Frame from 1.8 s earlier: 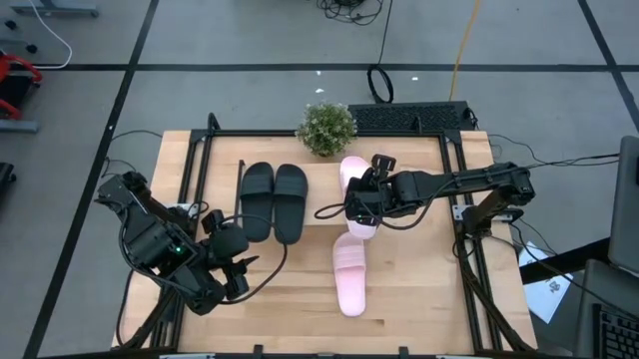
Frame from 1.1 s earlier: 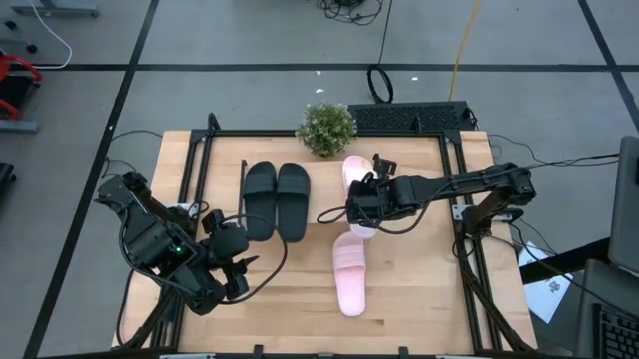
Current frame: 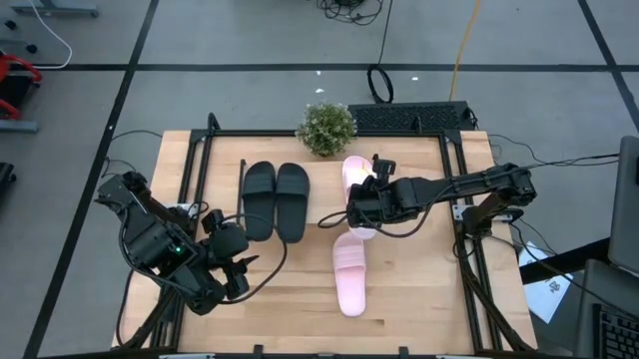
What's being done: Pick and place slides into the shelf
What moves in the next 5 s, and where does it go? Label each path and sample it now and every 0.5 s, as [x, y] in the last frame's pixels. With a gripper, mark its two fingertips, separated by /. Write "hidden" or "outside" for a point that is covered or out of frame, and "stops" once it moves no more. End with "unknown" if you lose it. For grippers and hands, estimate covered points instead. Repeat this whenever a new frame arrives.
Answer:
robot's right gripper: [366, 185]/[366, 185] [368, 184]/[368, 184] [368, 183]/[368, 182] [368, 185]/[369, 181] [367, 188]/[370, 177] [367, 196]/[369, 181] [370, 238]/[368, 221] [368, 290]/[363, 273] [358, 299]/[355, 282] [360, 287]/[359, 271] [367, 283]/[369, 268]

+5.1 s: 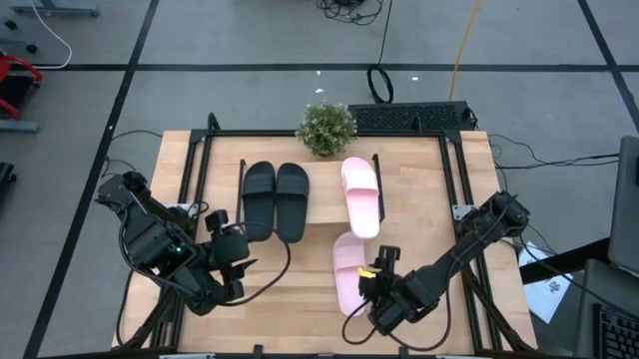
pink slide sandal: [349, 273] [349, 273] [349, 273] [349, 274] [351, 278] [359, 297] [345, 281] [330, 223] [322, 199] [318, 186] [323, 191]
robot's left gripper: [254, 242]/[257, 260] [254, 242]/[257, 259] [254, 242]/[257, 259] [254, 242]/[257, 259] [254, 242]/[257, 259] [254, 242]/[257, 259] [253, 242]/[257, 259] [248, 236]/[250, 254] [229, 201]/[231, 219] [222, 193]/[223, 212] [222, 191]/[223, 211]
robot's right gripper: [368, 282]/[370, 267] [371, 285]/[375, 270] [361, 274]/[367, 261] [356, 271]/[362, 258] [357, 264]/[360, 257] [359, 276]/[359, 276] [347, 255]/[347, 255] [338, 198]/[338, 198] [340, 158]/[340, 158] [332, 166]/[332, 166] [340, 171]/[340, 171]

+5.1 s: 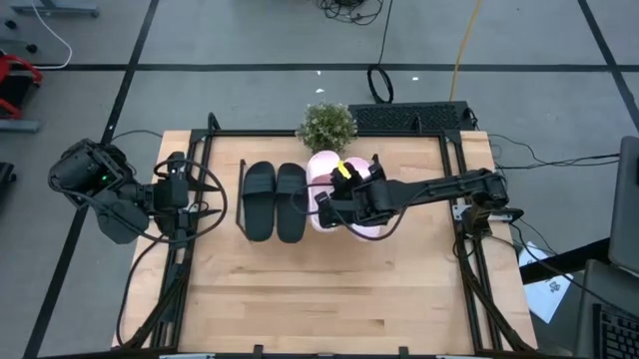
robot's right gripper: [339, 172]/[339, 172] [338, 176]/[338, 176] [343, 176]/[343, 176] [342, 177]/[342, 177] [342, 183]/[343, 183] [340, 183]/[341, 182] [338, 179]/[339, 179] [340, 177]/[340, 177] [338, 175]/[338, 175] [337, 180]/[337, 180] [335, 185]/[339, 182]

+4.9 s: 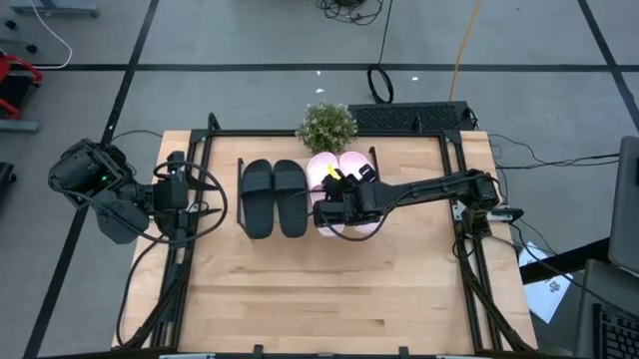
robot's left gripper: [222, 190]/[223, 209] [222, 191]/[223, 210] [222, 191]/[223, 210] [222, 191]/[223, 210] [222, 191]/[223, 210] [215, 222]/[211, 240] [207, 261]/[204, 278] [219, 289]/[216, 306] [230, 296]/[228, 313] [232, 299]/[228, 316] [234, 300]/[230, 317]
robot's right gripper: [335, 185]/[339, 182] [333, 187]/[339, 183] [332, 187]/[338, 183] [330, 189]/[336, 185] [327, 190]/[332, 186] [340, 218]/[345, 211] [376, 239]/[381, 231] [393, 214]/[397, 210] [410, 203]/[410, 203] [391, 206]/[391, 206] [383, 202]/[383, 202]

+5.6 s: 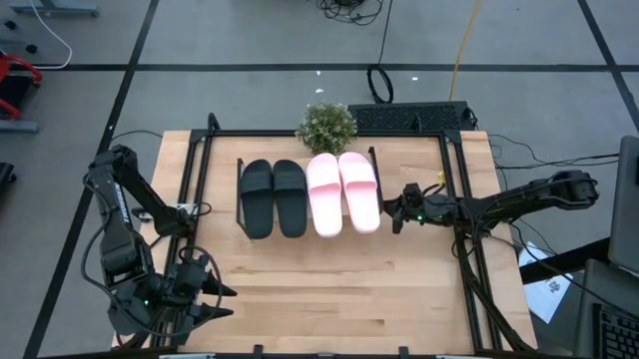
pink slide sandal: [359, 192] [359, 194] [359, 195] [359, 202] stops
robot's left gripper: [236, 297]/[233, 314] [236, 297]/[233, 314] [236, 297]/[233, 314] [236, 297]/[233, 314] [236, 297]/[233, 314] [225, 302]/[220, 320] [191, 307]/[182, 326] [194, 301]/[186, 321] [207, 284]/[196, 301] [208, 272]/[195, 285] [226, 266]/[215, 279]
robot's right gripper: [376, 202]/[376, 202] [372, 207]/[372, 207] [371, 213]/[371, 213] [369, 219]/[369, 219] [369, 226]/[369, 226] [373, 222]/[373, 222] [391, 196]/[391, 196] [417, 191]/[417, 191] [417, 195]/[417, 195] [425, 202]/[425, 202] [414, 221]/[414, 221]

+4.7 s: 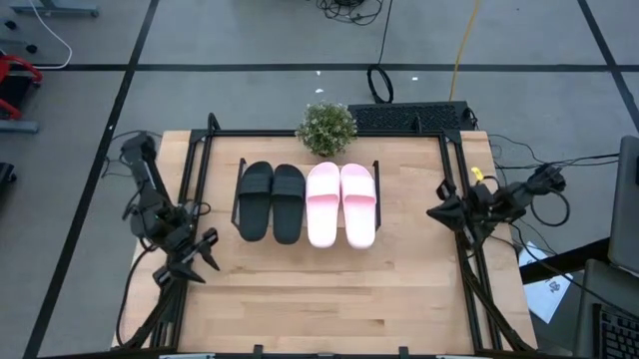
robot's left gripper: [216, 272]/[203, 284] [233, 260]/[222, 273] [236, 269]/[224, 280] [237, 285]/[224, 295] [231, 279]/[218, 290] [225, 277]/[212, 287] [225, 278]/[212, 288] [226, 278]/[212, 288] [231, 273]/[219, 283] stops
robot's right gripper: [429, 211]/[429, 211] [412, 220]/[412, 220] [408, 224]/[408, 224] [407, 219]/[407, 219] [411, 215]/[411, 215] [410, 216]/[410, 216] [407, 221]/[407, 221] stops

